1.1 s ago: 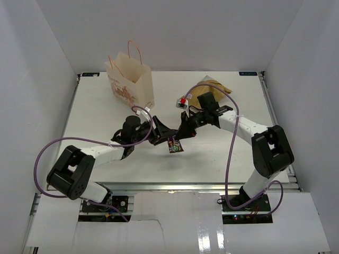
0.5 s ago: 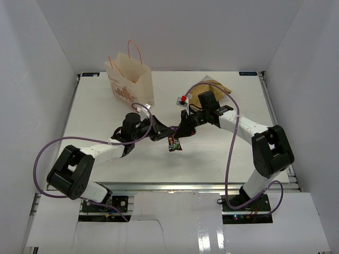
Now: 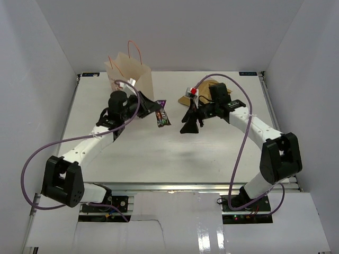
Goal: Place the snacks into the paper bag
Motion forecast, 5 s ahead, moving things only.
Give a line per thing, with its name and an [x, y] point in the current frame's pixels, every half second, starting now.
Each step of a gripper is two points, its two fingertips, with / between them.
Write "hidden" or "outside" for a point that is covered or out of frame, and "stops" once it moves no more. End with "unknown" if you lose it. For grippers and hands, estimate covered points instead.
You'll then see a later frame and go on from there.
dark purple candy packet: [162, 114] [139, 57] [130, 64] hidden hidden hidden hidden hidden hidden hidden hidden
large brown snack pouch: [203, 95] [203, 95] [203, 95] [203, 95] [203, 95] [202, 96] [195, 88] [182, 67] [166, 38] [144, 28] [131, 32]
robot's left gripper: [159, 106]/[161, 105] [133, 49]/[135, 48] [124, 56]/[126, 55] [123, 55]/[139, 50] [127, 87]/[142, 86] [134, 122]/[143, 117] [138, 123]/[145, 117] [139, 123]/[147, 117] [137, 124]/[144, 118] [132, 126]/[140, 121] [130, 129]/[138, 124]
robot's right gripper: [180, 131]/[181, 121] [191, 122]/[194, 111] [195, 120]/[200, 110] [203, 110]/[214, 105] [202, 100]/[214, 99] [206, 103]/[206, 103] [203, 93]/[203, 93] [194, 79]/[194, 79] [169, 57]/[169, 57] [147, 51]/[147, 51] [140, 54]/[140, 54]

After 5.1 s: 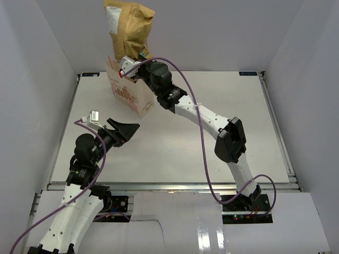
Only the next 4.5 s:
large brown snack pouch: [130, 33] [120, 47] [122, 53] [122, 60] [121, 60] [120, 61] [120, 64] [124, 68] [128, 68] [128, 68]
robot's left gripper: [130, 129]/[138, 124] [130, 130]/[138, 125] [129, 130]/[138, 126] [129, 130]/[138, 126] [129, 130]/[138, 126] [129, 131]/[138, 126] [129, 131]/[138, 127] [131, 131]/[140, 126] [131, 131]/[140, 126] [122, 128]/[134, 124]
robot's right gripper: [139, 55]/[139, 55] [135, 64]/[135, 64] [137, 73]/[137, 71] [138, 77]/[141, 66] [138, 72]/[144, 59] [145, 72]/[146, 70] [139, 78]/[140, 76] [138, 90]/[140, 79] [146, 74]/[152, 59] [192, 96]/[203, 86]

